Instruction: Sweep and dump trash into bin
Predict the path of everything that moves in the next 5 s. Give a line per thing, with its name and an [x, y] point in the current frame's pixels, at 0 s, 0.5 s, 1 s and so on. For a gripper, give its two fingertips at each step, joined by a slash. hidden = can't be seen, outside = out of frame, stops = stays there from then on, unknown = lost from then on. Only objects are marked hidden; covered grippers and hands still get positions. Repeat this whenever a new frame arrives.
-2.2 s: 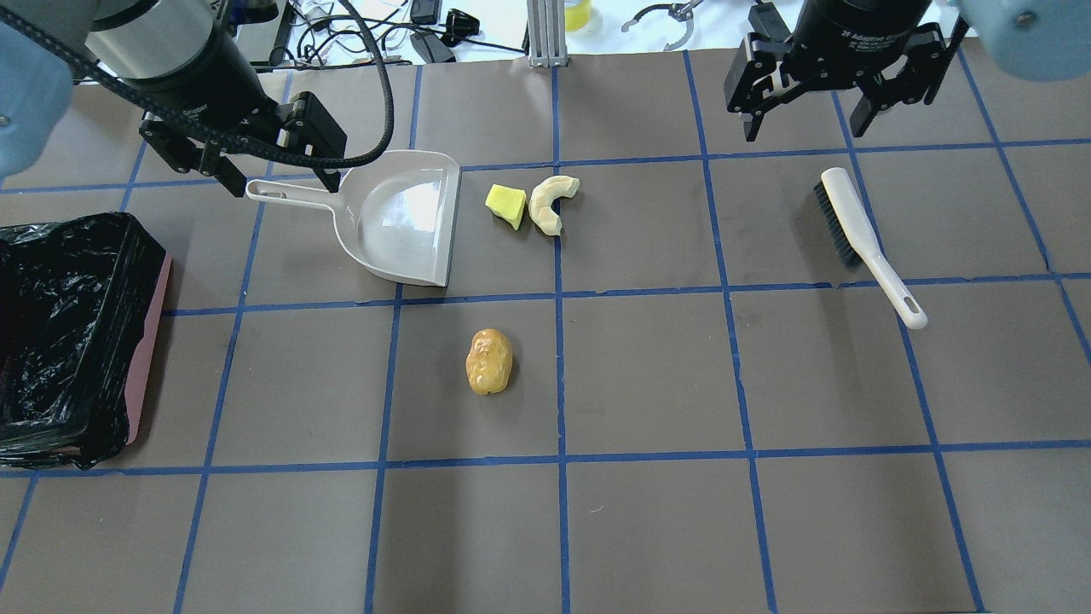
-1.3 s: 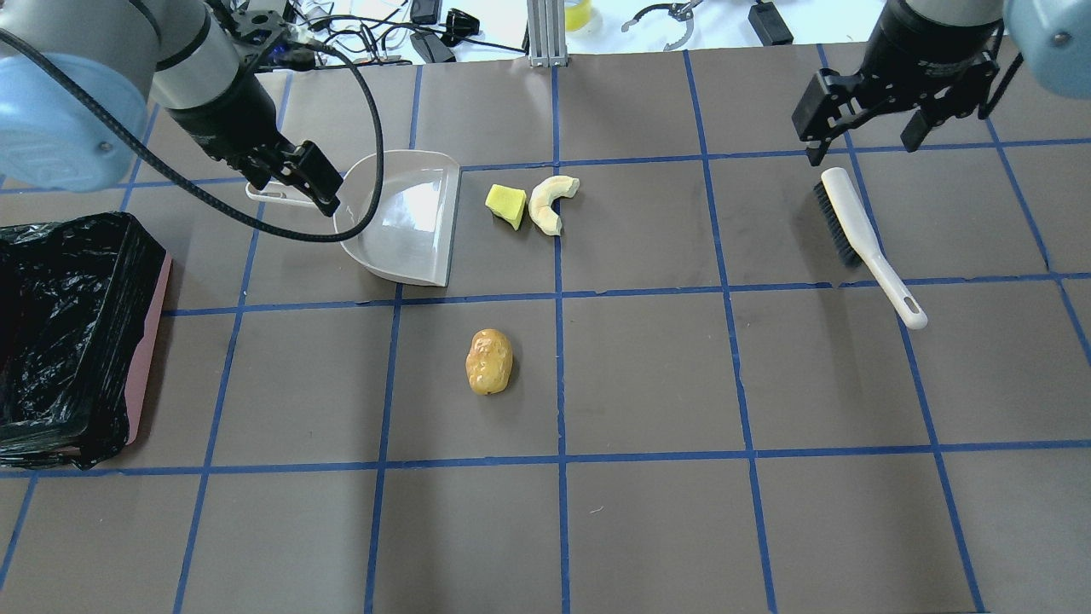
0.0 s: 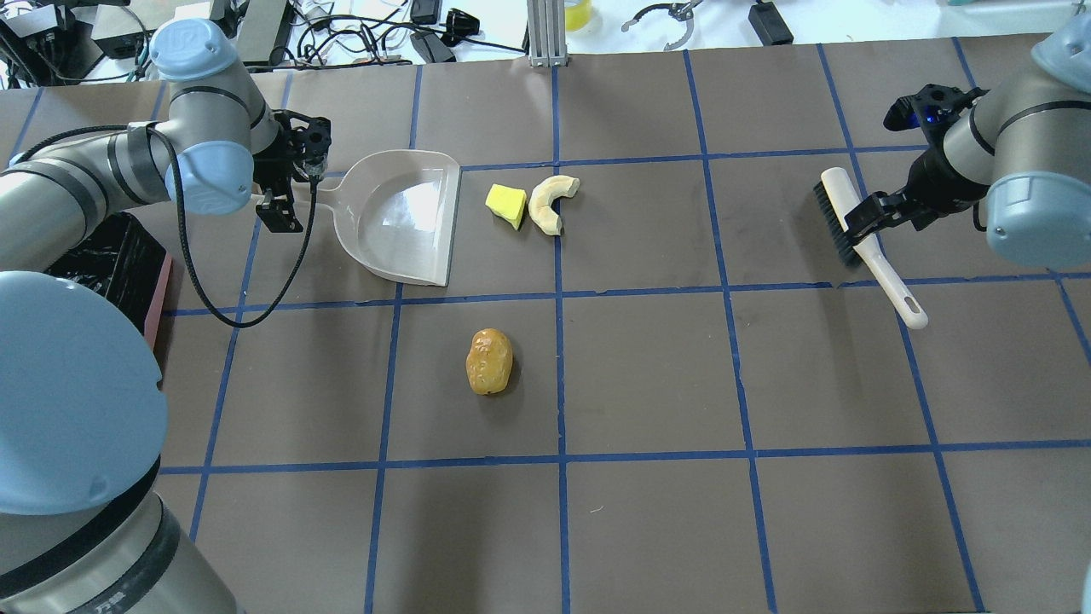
white hand brush with black bristles: [864, 242] [864, 242] [864, 242] [864, 242] [863, 242] [854, 228] [796, 204] [703, 199] [638, 193] [595, 192] [552, 204]
robot's right gripper: [852, 240]/[912, 226] [860, 261]/[917, 246] [860, 292]/[908, 279] [868, 299]/[908, 287] [877, 299]/[900, 293] [872, 284]/[890, 280] [807, 256]/[826, 253] [701, 254]/[720, 255] [619, 239]/[637, 240] [592, 242]/[609, 243] [544, 254]/[561, 255]

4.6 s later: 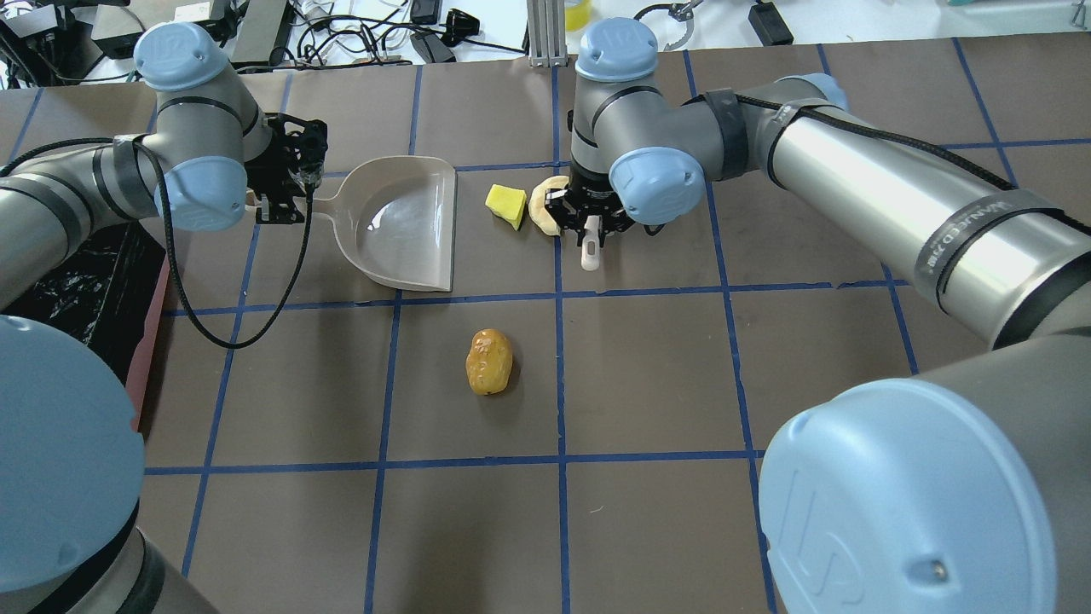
beige dustpan: [380, 220] [380, 220] [380, 220] [380, 220] [375, 237] [366, 262] [364, 307] [371, 353] stops
white hand brush with black bristles: [588, 193] [544, 207] [489, 219] [433, 231] [449, 237] [489, 240] [546, 306] [556, 374] [532, 388] [509, 385] [495, 367]
yellow sponge piece: [506, 205] [486, 214] [435, 219] [380, 223] [369, 239] [364, 261] [364, 304] [373, 350] stops
pale curved peel piece: [551, 203] hidden hidden hidden hidden hidden [403, 341] [414, 388] [405, 397] stops
robot's left gripper: [302, 204]/[299, 223] [303, 206]/[300, 225] [303, 206]/[301, 224] [303, 206]/[301, 224] [302, 205]/[300, 224] [289, 220]/[285, 240] [279, 281]/[274, 302] [287, 331]/[282, 353] stops
robot's right gripper: [583, 242]/[600, 244] [537, 256]/[553, 258] [481, 268]/[498, 271] [420, 278]/[436, 284] [390, 274]/[407, 281] [453, 271]/[473, 276] [538, 361]/[559, 364] [547, 416]/[568, 420] [516, 428]/[536, 431] [488, 436]/[508, 440] [417, 433]/[436, 438]

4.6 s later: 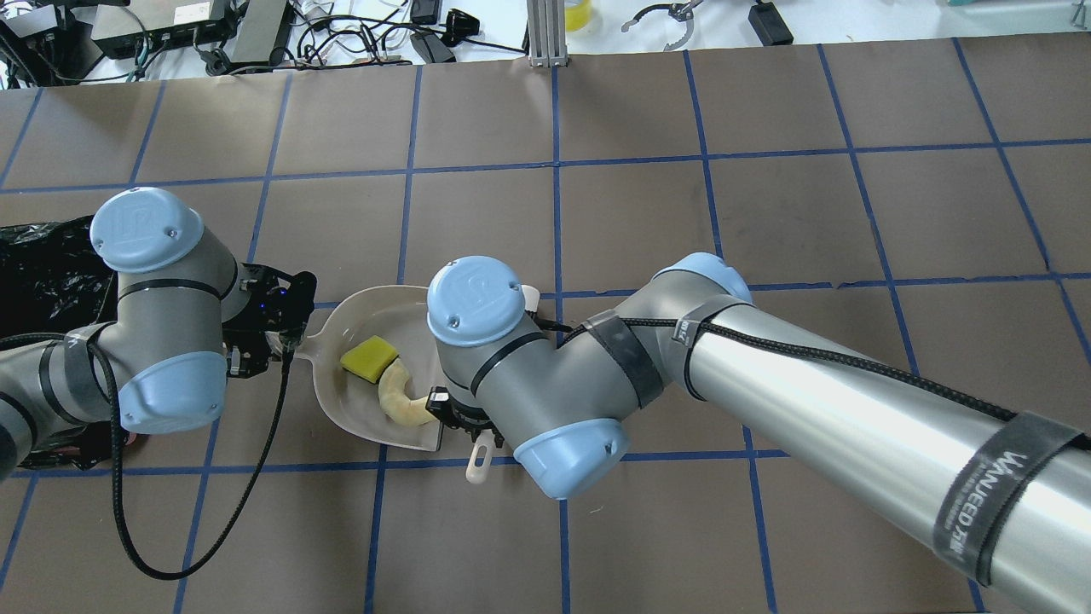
beige dustpan: [365, 363] [368, 358] [370, 352] [373, 347] [308, 288] [238, 226] [150, 229] [53, 258] hidden hidden hidden
white hand brush with black bristles: [505, 384] [493, 363] [481, 343] [470, 322] [612, 261] [765, 198] [832, 189] [863, 204] [882, 217] stops
yellow sponge piece: [368, 358] [368, 352] [368, 346] [368, 340] [304, 288] [235, 234] hidden hidden hidden hidden hidden
pale curved peel piece: [404, 397] [406, 390] [408, 383] [411, 376] [349, 319] [283, 258] [181, 263] [64, 294] hidden [68, 355] [73, 355]
orange-brown potato-like lump: hidden hidden hidden [389, 302] [321, 247] [248, 189] hidden hidden [3, 252] [81, 271] [106, 270]
robot's left gripper: [283, 338]/[277, 360] [285, 337]/[280, 359] [284, 330]/[280, 352] [287, 323]/[283, 345] [283, 281]/[282, 304] [169, 235]/[171, 257] [7, 260]/[11, 282] outside outside outside outside
robot's right gripper: [479, 438]/[498, 442] [401, 430]/[419, 436] [388, 424]/[406, 429] [450, 378]/[470, 381] [580, 304]/[602, 305] [762, 241]/[783, 242] [870, 232]/[889, 232] [886, 244]/[905, 244] [890, 272]/[908, 271] stops

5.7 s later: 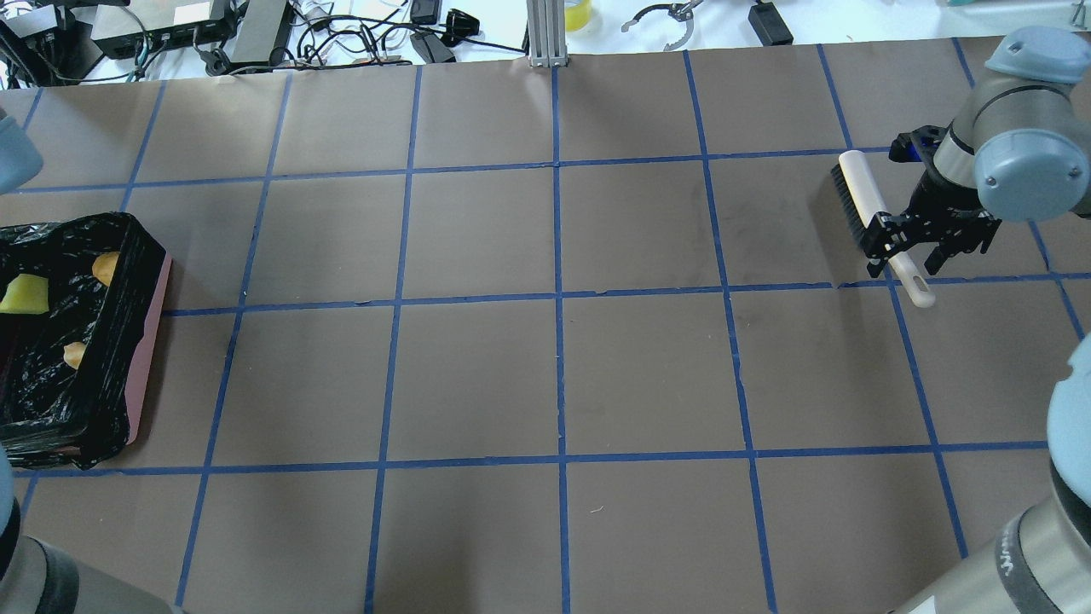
beige dustpan: hidden [85, 52] [221, 81] [277, 125] [334, 170] [375, 206] [375, 215] stops
robot's left gripper: outside outside [115, 21]/[110, 47] [247, 120]/[247, 141] [288, 174]/[285, 192] [296, 192]/[293, 210] [297, 199]/[293, 217] [301, 201]/[298, 220] [304, 177]/[299, 221] [309, 151]/[326, 199] [260, 176]/[321, 216]
robot's right gripper: [873, 273]/[926, 271] [868, 272]/[924, 271] [871, 254]/[932, 253] [867, 195]/[936, 190] [777, 175]/[854, 167] [723, 207]/[807, 195] [721, 205]/[806, 192] [723, 190]/[808, 176] stops

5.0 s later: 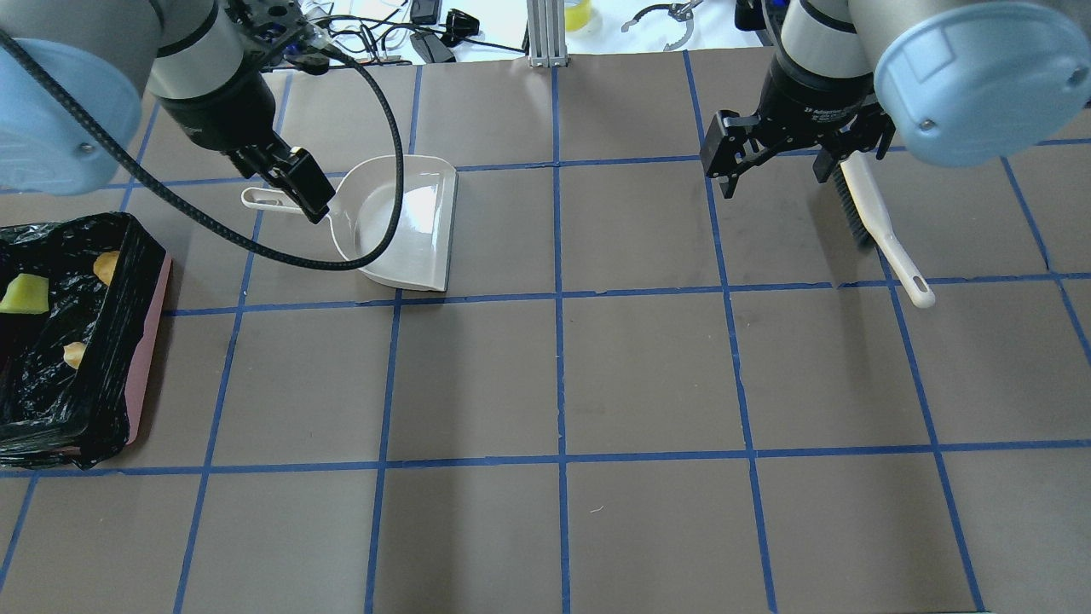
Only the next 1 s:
robot's left gripper: [258, 177]/[321, 216] [223, 203]/[314, 200] [221, 204]/[312, 195]

